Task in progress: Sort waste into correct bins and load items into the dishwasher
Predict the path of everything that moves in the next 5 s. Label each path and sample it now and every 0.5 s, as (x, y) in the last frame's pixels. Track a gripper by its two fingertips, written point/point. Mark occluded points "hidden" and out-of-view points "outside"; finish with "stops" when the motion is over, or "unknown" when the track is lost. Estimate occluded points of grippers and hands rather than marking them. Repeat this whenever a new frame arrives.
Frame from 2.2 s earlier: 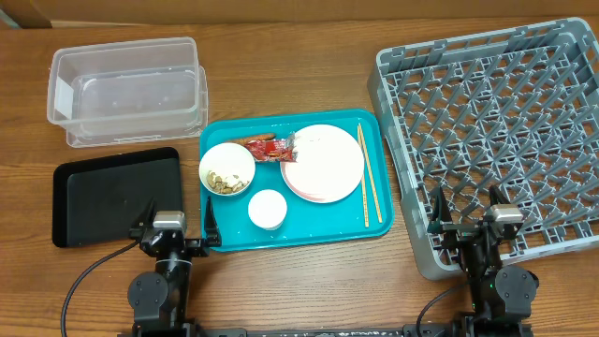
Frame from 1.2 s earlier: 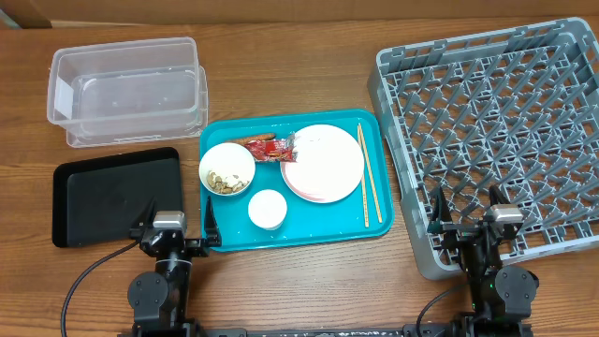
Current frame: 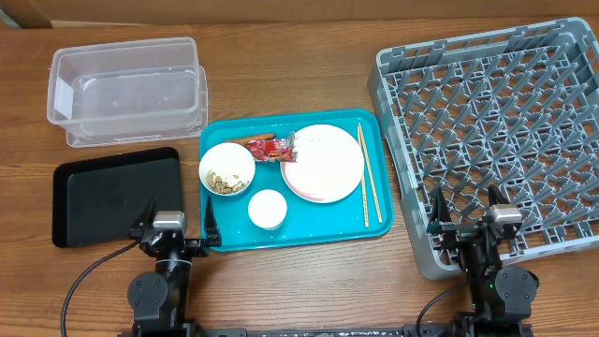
red snack wrapper: (271, 149) (271, 149) (271, 149) (271, 152) (271, 152) (271, 152) hidden hidden hidden (245, 113) hidden
robot's left gripper: (158, 198)/(209, 198) (155, 200)/(206, 197) (142, 179)/(196, 175) (146, 194)/(200, 189) (146, 187)/(199, 178) (207, 150)/(256, 151) (249, 144)/(293, 150) (276, 157)/(291, 159) (282, 158)/(282, 158) (218, 67)/(218, 67) (138, 65)/(138, 65)
robot's right gripper: (440, 189)/(490, 186) (447, 188)/(499, 189) (460, 167)/(515, 170) (442, 161)/(492, 166) (426, 153)/(471, 155) (424, 161)/(469, 165) (431, 164)/(477, 169) stops

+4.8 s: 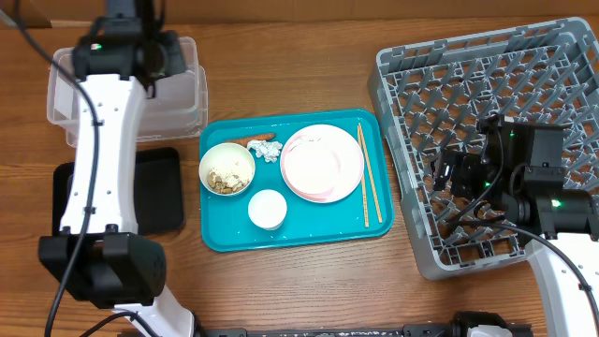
crumpled white napkin: (265, 150) (265, 150) (265, 150) (265, 150) (262, 150) (265, 134) hidden (159, 96) hidden hidden hidden
robot's left gripper: (160, 60)/(160, 60) (139, 84)/(159, 77) (229, 95)/(263, 95) (251, 141)/(282, 147) (266, 146)/(271, 147) (269, 126)/(269, 126) (179, 58)/(180, 58) (143, 83)/(164, 76) (184, 105)/(215, 101) (157, 177)/(194, 168) (146, 208)/(185, 186)
robot's right gripper: (431, 163)/(478, 168) (431, 163)/(478, 168) (430, 163)/(476, 169) (430, 164)/(476, 169) (429, 164)/(476, 170) (429, 164)/(476, 170) (429, 165)/(476, 170) (429, 164)/(476, 170) (429, 164)/(476, 170) (423, 152)/(470, 155) (342, 165)/(378, 154)

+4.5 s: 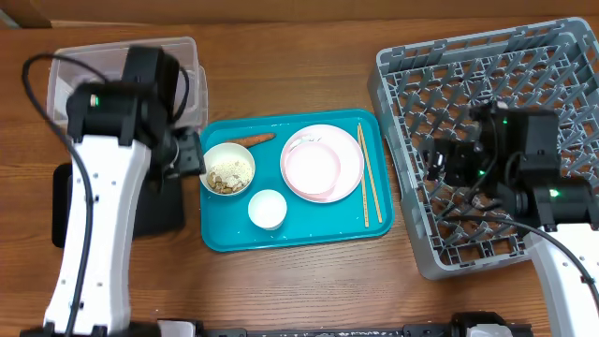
small pink bowl: (312, 168) (313, 169) (314, 169) (316, 174) (409, 66) hidden hidden (577, 78) hidden hidden (544, 81)
robot's left gripper: (157, 177)/(194, 168) (146, 208)/(185, 186) (151, 207)/(190, 184) (151, 207)/(190, 184) (152, 204)/(190, 181) (152, 203)/(190, 180) (152, 205)/(190, 181) (152, 205)/(190, 181) (151, 204)/(191, 180) (169, 195)/(208, 174) (200, 192)/(240, 181)
robot's right gripper: (423, 152)/(470, 155) (342, 165)/(378, 154) (337, 169)/(351, 164) (343, 167)/(343, 167) (414, 52)/(415, 51) outside outside (583, 89)/(588, 91) (526, 90)/(563, 96) (443, 100)/(484, 108) (345, 151)/(381, 142)

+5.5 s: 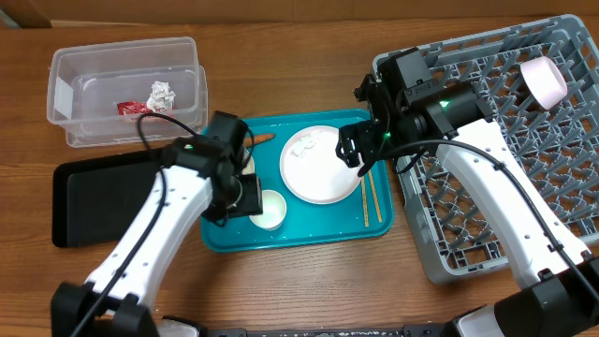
white cup: (268, 210) (268, 183) (270, 118) (316, 92) (351, 101) (352, 101) (354, 100) (429, 97) (522, 100) (538, 120) (554, 139)
robot's left gripper: (232, 212)/(258, 208) (252, 214)/(252, 214) (255, 121)/(255, 121) (307, 99)/(307, 99) (340, 107)/(340, 107) (343, 108)/(343, 108) (341, 110)/(343, 103) (274, 123)/(293, 110) (185, 130)/(223, 118) (178, 137)/(217, 125) (178, 138)/(217, 126)
robot's right gripper: (340, 154)/(379, 145) (348, 153)/(389, 143) (405, 88)/(450, 97) (363, 113)/(374, 88) (354, 119)/(363, 91) (356, 113)/(361, 96) (357, 112)/(364, 96) (424, 101)/(448, 103) (566, 101)/(594, 119) (569, 124)/(594, 144) (558, 117)/(594, 147)

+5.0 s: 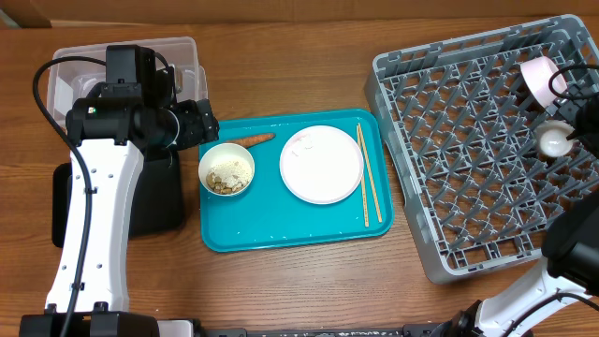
small white paper scrap: (304, 144) (304, 144) (304, 144) (304, 144) hidden hidden hidden hidden hidden (153, 110) hidden
robot's left gripper: (178, 138)/(217, 126) (178, 139)/(217, 127) (177, 141)/(217, 128) (186, 134)/(224, 124) (271, 124)/(304, 131) (288, 143)/(314, 152) (293, 147)/(309, 153) (291, 133)/(291, 133) (164, 74)/(164, 74) (136, 106)/(163, 96) (129, 132)/(159, 118)
robot's right gripper: (558, 117)/(594, 147) (545, 91)/(580, 120) (414, 91)/(456, 95) (353, 147)/(389, 141) (356, 150)/(393, 144) (373, 147)/(411, 145) (392, 135)/(431, 136) (396, 133)/(436, 136) (397, 133)/(437, 135) (394, 129)/(433, 131) (343, 140)/(380, 135)

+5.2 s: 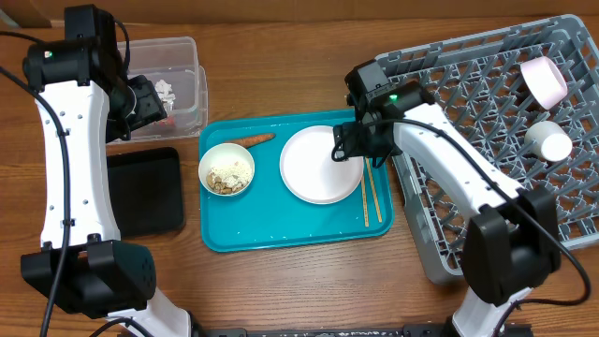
pale pink plate: (322, 164) (320, 164) (317, 165) (313, 168) (328, 156) (431, 51) (486, 45) (505, 80) hidden hidden (481, 77)
robot's right gripper: (342, 152)/(376, 147) (341, 165)/(374, 162) (334, 172)/(360, 171) (341, 179)/(352, 178) (352, 157)/(352, 157) (478, 37)/(478, 37) (592, 52)/(592, 52) (552, 89)/(552, 89) (488, 94)/(503, 98) (438, 83)/(477, 92) (351, 162)/(383, 161)

